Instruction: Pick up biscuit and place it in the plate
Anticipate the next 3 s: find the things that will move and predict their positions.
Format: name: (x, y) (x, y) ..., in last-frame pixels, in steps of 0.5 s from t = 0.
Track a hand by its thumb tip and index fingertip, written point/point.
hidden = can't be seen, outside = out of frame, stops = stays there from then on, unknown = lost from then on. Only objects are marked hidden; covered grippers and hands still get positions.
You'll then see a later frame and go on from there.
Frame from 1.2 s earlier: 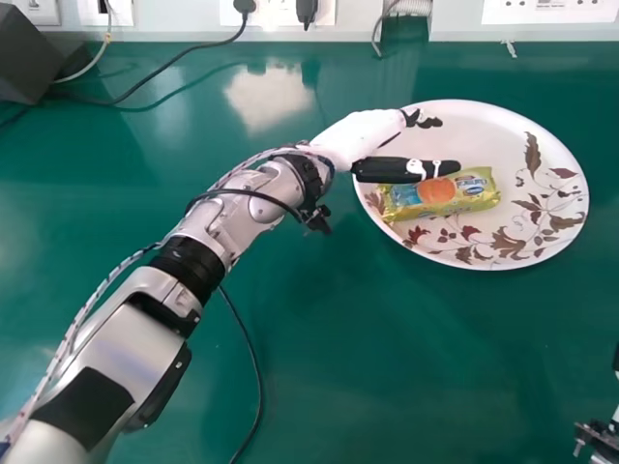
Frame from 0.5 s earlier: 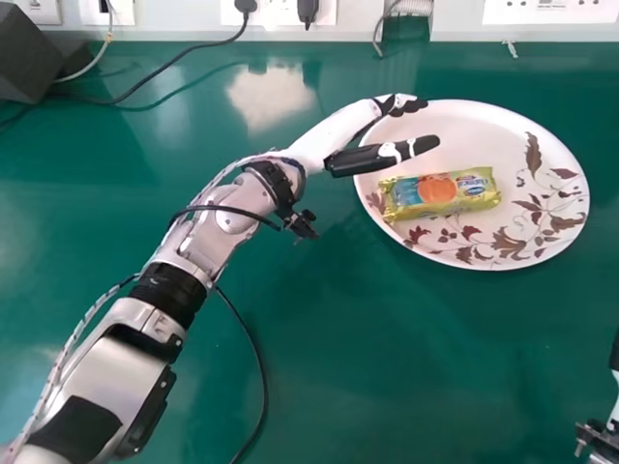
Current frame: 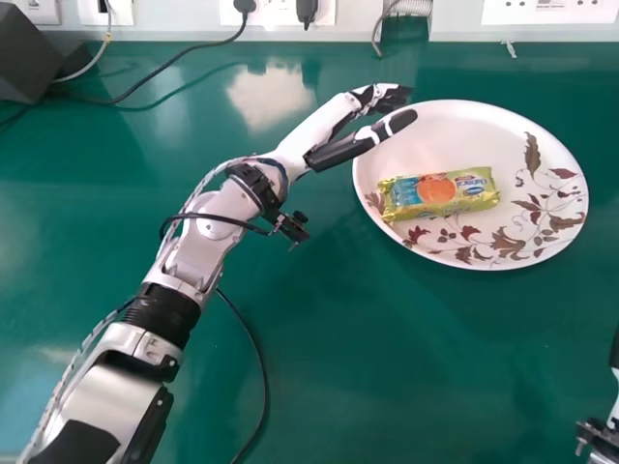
left robot hand: (416, 114)/(410, 90) (392, 94)/(397, 82) (342, 81)/(372, 80) (279, 67)/(336, 78) (216, 71)/(294, 78) (154, 93)/(250, 86) (115, 123)/(217, 99)

